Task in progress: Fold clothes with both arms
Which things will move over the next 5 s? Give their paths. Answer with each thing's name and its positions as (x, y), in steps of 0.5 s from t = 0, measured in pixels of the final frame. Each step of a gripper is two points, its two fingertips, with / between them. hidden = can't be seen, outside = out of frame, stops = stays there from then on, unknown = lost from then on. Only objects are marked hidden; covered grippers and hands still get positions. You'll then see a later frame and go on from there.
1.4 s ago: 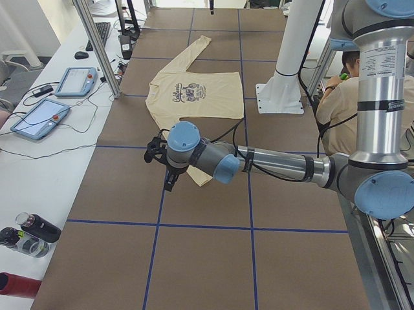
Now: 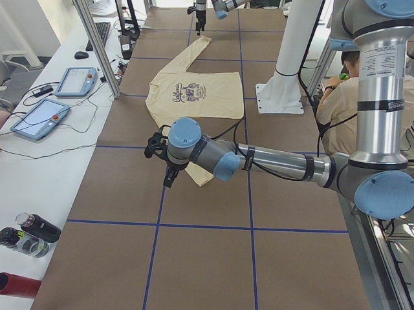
robot's left gripper: (170, 182)/(179, 162) (169, 180)/(179, 160) (175, 178)/(185, 158) (174, 178)/(184, 158) (174, 177)/(184, 157) (174, 176)/(184, 157) (174, 175)/(184, 155) (169, 169)/(178, 149) (165, 163)/(174, 144) stops
robot's right gripper: (199, 36)/(202, 32) (198, 37)/(202, 33) (197, 38)/(201, 34) (199, 38)/(202, 34) (201, 38)/(204, 35) (203, 37)/(203, 37) (202, 35)/(202, 35) (197, 33)/(197, 33) (182, 47)/(183, 47) (174, 62)/(174, 62) (170, 74)/(170, 74)

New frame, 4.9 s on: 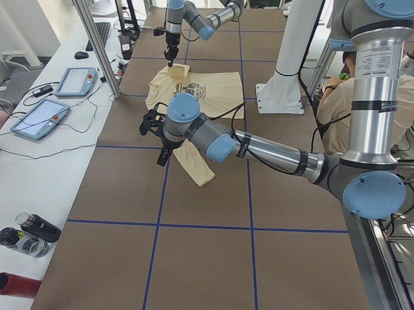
robot's left gripper: (163, 162)/(172, 142) (163, 162)/(173, 143) (163, 161)/(173, 142) (169, 156)/(178, 138) (179, 166)/(186, 149) (187, 184)/(192, 169) (194, 187)/(197, 176) (197, 187)/(200, 177) (199, 187)/(201, 178) (200, 185)/(201, 182) (200, 171)/(200, 171)
robot's right gripper: (170, 70)/(170, 70) (177, 86)/(177, 86) (177, 94)/(177, 94) (177, 96)/(181, 93) (179, 78)/(185, 75) (184, 64)/(190, 61) (184, 62)/(191, 59) (185, 63)/(191, 60) (185, 63)/(191, 60) (185, 63)/(191, 60) (184, 57)/(191, 54)

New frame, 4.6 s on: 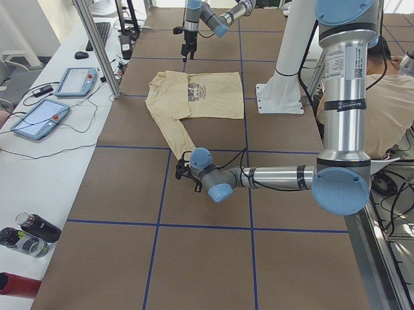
cream long-sleeved printed shirt: (190, 105) (189, 103) (189, 101) (189, 98) (191, 96) stops
robot's left gripper: (200, 184)/(200, 183) (199, 164)/(199, 164) (177, 116)/(177, 116) (177, 73)/(177, 73) (178, 55)/(178, 55) (181, 54)/(181, 54) (183, 55)/(183, 48) (186, 63)/(185, 48) (189, 74)/(189, 58) (186, 79)/(187, 64) (187, 81)/(187, 66)
robot's right gripper: (185, 62)/(191, 59) (184, 54)/(191, 51) (184, 42)/(191, 39) (188, 36)/(193, 31) (188, 35)/(194, 31) (188, 35)/(193, 31) (189, 35)/(194, 31) (198, 48)/(205, 44) (214, 66)/(222, 63) (225, 73)/(233, 70) (230, 74)/(236, 71)

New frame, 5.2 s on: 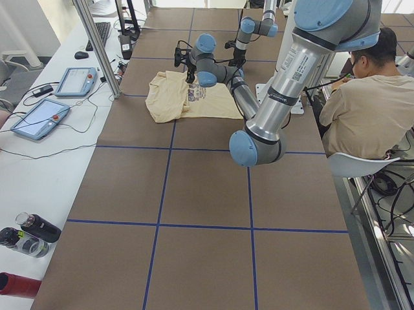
robot's left gripper: (187, 81)/(187, 66) (187, 81)/(188, 66) (187, 80)/(188, 65) (187, 81)/(188, 66) (188, 82)/(188, 67) (208, 95)/(205, 81) (238, 109)/(233, 98) (244, 116)/(239, 107) (244, 117)/(241, 109) stops
robot's right gripper: (231, 74)/(237, 71) (232, 75)/(238, 72) (233, 75)/(238, 72) (234, 74)/(237, 73) (236, 72)/(237, 72) (240, 69)/(240, 69) stops

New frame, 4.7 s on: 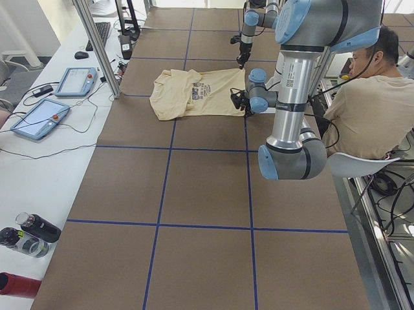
cream long-sleeved printed shirt: (196, 94) (198, 94) (199, 93) (201, 92) (197, 93) (192, 94) (188, 94) (186, 95) stops
robot's left gripper: (245, 117)/(242, 111) (246, 116)/(244, 113) (247, 111)/(247, 111) (254, 99)/(254, 99) (246, 89)/(246, 89) (210, 92)/(210, 92) (194, 97)/(194, 97) (183, 98)/(183, 98) (171, 105)/(171, 105) (167, 110)/(167, 109) (165, 113)/(165, 113)
robot's right gripper: (241, 69)/(241, 69) (241, 69)/(241, 69) (241, 69)/(241, 69) (245, 65)/(245, 65) (238, 58)/(238, 58) (209, 54)/(209, 54) (191, 52)/(192, 51) (179, 57)/(180, 56) (172, 65)/(173, 65) (171, 68)/(171, 68) (170, 69)/(170, 69)

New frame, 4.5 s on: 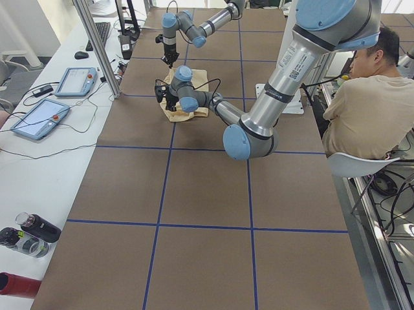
cream long-sleeved printed shirt: (184, 95) (184, 95) (184, 95) (184, 95) (184, 95) (184, 95) (184, 95) (184, 95) (184, 95) (189, 92) (195, 90)
robot's left gripper: (167, 109)/(167, 109) (165, 113)/(165, 113) (164, 115)/(164, 115) (162, 116)/(161, 111) (157, 107)/(156, 101) (158, 105)/(157, 99) (158, 104)/(157, 98) (158, 105)/(156, 98) (157, 106)/(156, 99) (157, 108)/(156, 101) (160, 103)/(159, 97)
robot's right gripper: (171, 68)/(171, 68) (170, 69)/(171, 69) (169, 70)/(169, 69) (164, 70)/(171, 67) (176, 63)/(184, 60) (195, 65)/(202, 63) (200, 70)/(207, 68) (200, 72)/(207, 70) (200, 72)/(206, 70) (201, 71)/(202, 71) (215, 65)/(215, 65)

